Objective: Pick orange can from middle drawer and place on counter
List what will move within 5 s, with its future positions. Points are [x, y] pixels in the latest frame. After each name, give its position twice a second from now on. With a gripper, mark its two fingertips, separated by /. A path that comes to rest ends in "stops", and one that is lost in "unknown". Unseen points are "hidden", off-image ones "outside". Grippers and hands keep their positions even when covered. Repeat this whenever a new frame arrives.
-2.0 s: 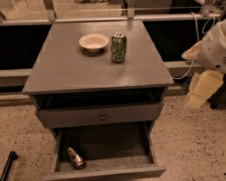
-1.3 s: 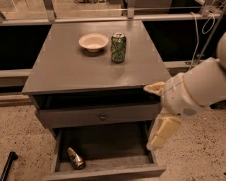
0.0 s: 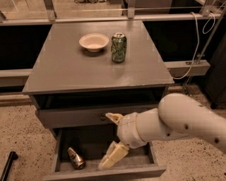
robot gripper: [106, 115]/[101, 168] [96, 122]/[91, 170] [95, 123]/[90, 170] [91, 130]/[84, 173] [86, 136]/[78, 176] [84, 140]/[74, 176] [86, 136]/[73, 169] [87, 136]/[72, 168] [88, 138]/[69, 165] [88, 139]/[68, 166] [87, 141]/[68, 167]

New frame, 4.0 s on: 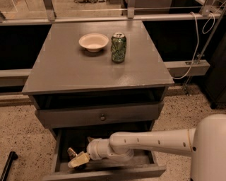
orange can: [76, 158] [76, 158] [76, 158] [76, 158] [76, 158] [74, 157] [73, 155] [71, 152] [66, 148] [62, 149] [61, 143]
robot gripper: [88, 138]/[69, 165] [88, 139]/[68, 166] [87, 141]/[68, 167] [85, 144]/[67, 167] [82, 147]/[68, 164] [79, 149]/[69, 163] [78, 148]/[69, 160] [77, 145]/[68, 157] [72, 141]/[64, 154] [69, 142]/[61, 158] [67, 136]/[60, 153]

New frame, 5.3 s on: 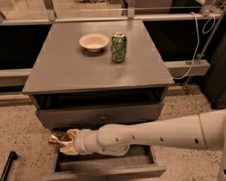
orange can: [61, 140] [63, 133] [60, 126] [55, 119] [45, 108] [47, 86] [57, 71] [66, 70] [76, 70] [73, 68] [72, 68]
robot gripper: [67, 132]/[60, 150] [67, 123]/[63, 143] [63, 115]/[63, 137] [56, 106]/[60, 130] [46, 93]/[51, 119] [50, 72]/[51, 98] [62, 59]/[59, 82] [71, 61]/[66, 79] [80, 63]/[73, 77] [77, 61]/[70, 74] [76, 61]/[70, 74]

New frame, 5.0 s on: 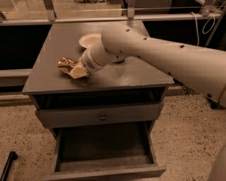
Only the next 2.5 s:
robot gripper: [76, 61]/[70, 74] [78, 60]/[69, 77] [82, 56]/[68, 83] [83, 46]/[64, 80] [77, 27]/[57, 63] [71, 7]/[49, 46]

